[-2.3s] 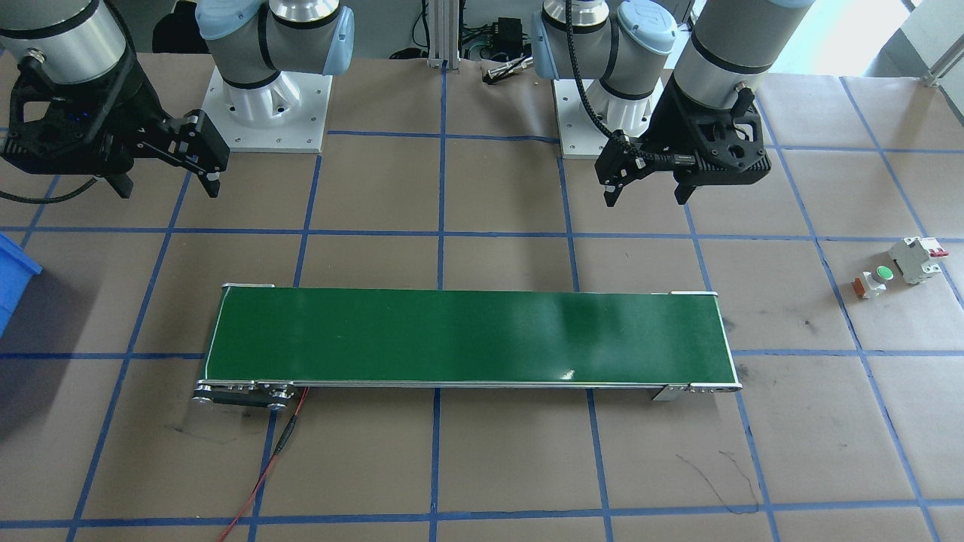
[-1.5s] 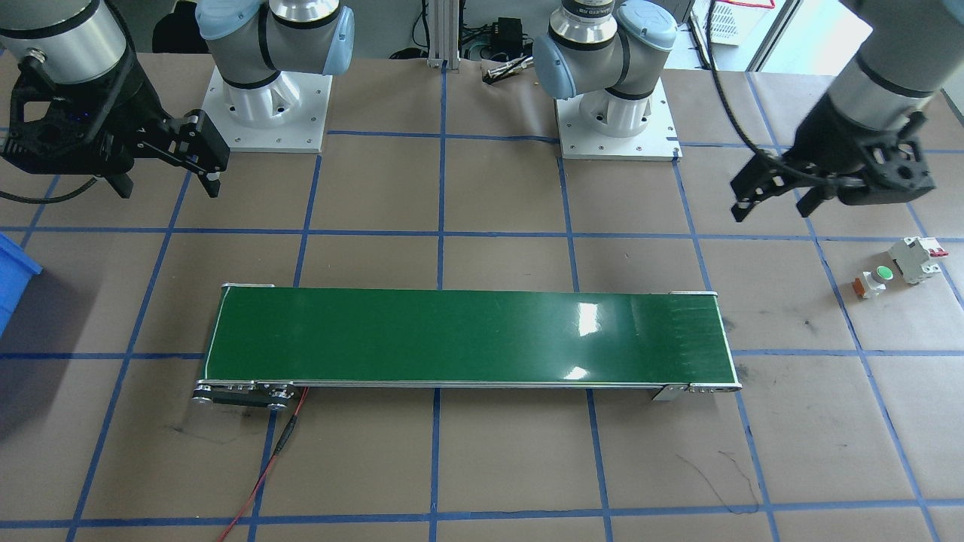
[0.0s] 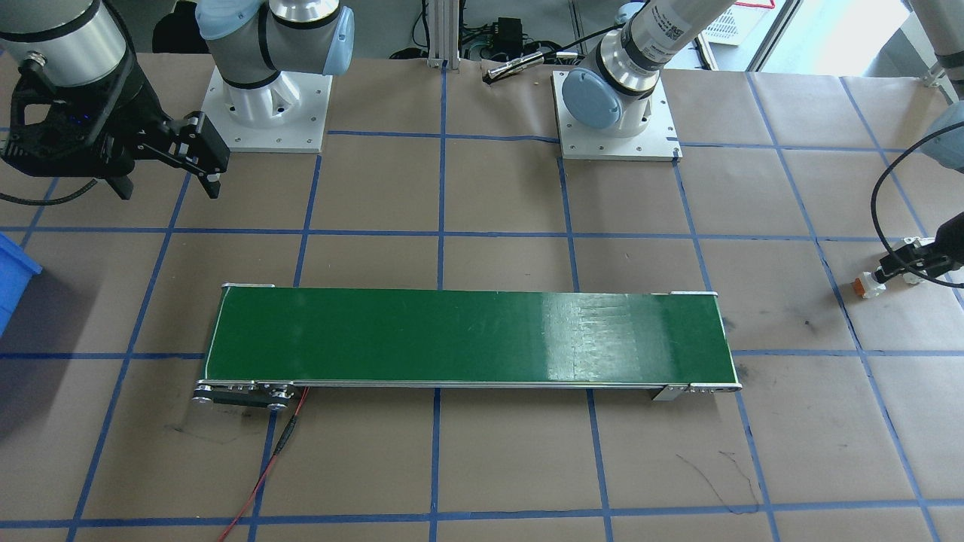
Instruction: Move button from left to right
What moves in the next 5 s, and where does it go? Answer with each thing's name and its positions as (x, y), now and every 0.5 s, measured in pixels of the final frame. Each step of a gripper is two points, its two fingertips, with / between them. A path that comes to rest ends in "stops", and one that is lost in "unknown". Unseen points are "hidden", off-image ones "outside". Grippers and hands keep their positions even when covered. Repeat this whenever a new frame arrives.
green-capped push button: (872, 282) (872, 282) (872, 282) (870, 278) (866, 275) (859, 273) (804, 296) (749, 320) (706, 336) (683, 338) (658, 339)
robot's left gripper: (929, 272)/(883, 277) (908, 283)/(864, 286) (885, 289)/(861, 290) (873, 285)/(873, 285) (883, 263)/(883, 263) (858, 272)/(858, 272) (776, 308)/(776, 308) (735, 327)/(735, 327) (745, 333)/(694, 341) (737, 316)/(683, 322) (725, 266)/(663, 270)

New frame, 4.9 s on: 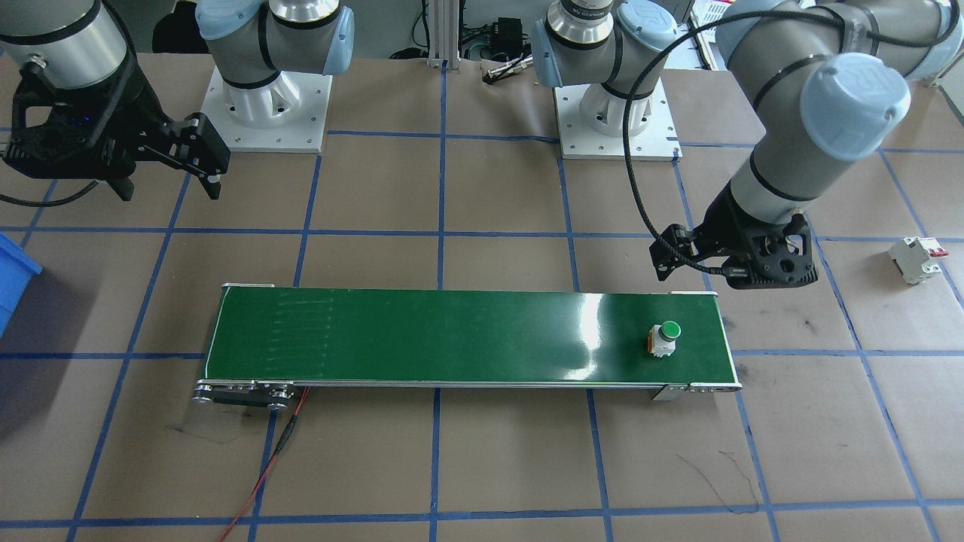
green-capped push button: (663, 339) (629, 339) (593, 338) (558, 337) (522, 337) (486, 336) (450, 336) (413, 336) (376, 336) (340, 336) (298, 336)
robot's left gripper: (724, 273)/(663, 276) (734, 246)/(671, 251) (737, 244)/(673, 250) (728, 249)/(666, 253) (725, 258)/(663, 262) (725, 262)/(663, 264) (730, 263)/(667, 265) (731, 263)/(668, 265) (725, 263)/(662, 263) (719, 256)/(656, 255) (715, 250)/(653, 249)
robot's right gripper: (214, 194)/(132, 195) (214, 194)/(132, 195) (213, 194)/(132, 195) (215, 193)/(135, 195) (227, 211)/(151, 212) (242, 276)/(173, 276) (234, 320)/(163, 317) (245, 331)/(178, 322) (270, 340)/(207, 331) (308, 337)/(246, 327) (322, 346)/(270, 337)

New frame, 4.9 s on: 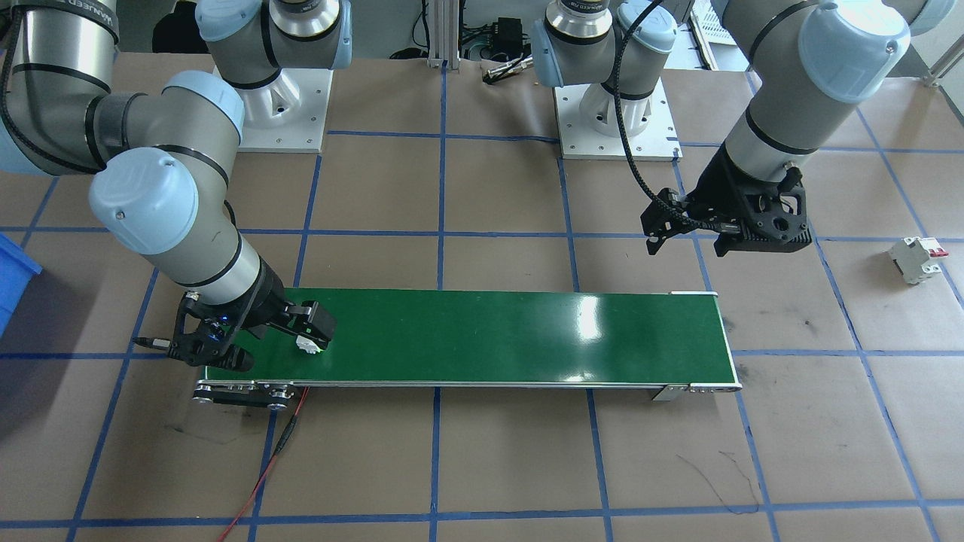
green-capped push button: (309, 336) (231, 341) (153, 346) (78, 351) hidden hidden hidden hidden hidden hidden hidden
robot's left gripper: (716, 250)/(653, 249) (710, 252)/(648, 251) (706, 258)/(645, 256) (707, 262)/(645, 260) (705, 263)/(645, 260) (701, 269)/(642, 266) (702, 274)/(642, 272) (705, 271)/(645, 268) (713, 240)/(651, 239) (719, 204)/(654, 203) (720, 203)/(655, 201)
robot's right gripper: (322, 344)/(267, 335) (287, 347)/(275, 345) (235, 351)/(230, 351) (86, 361)/(80, 361) outside outside outside outside outside outside (142, 216)/(57, 228)

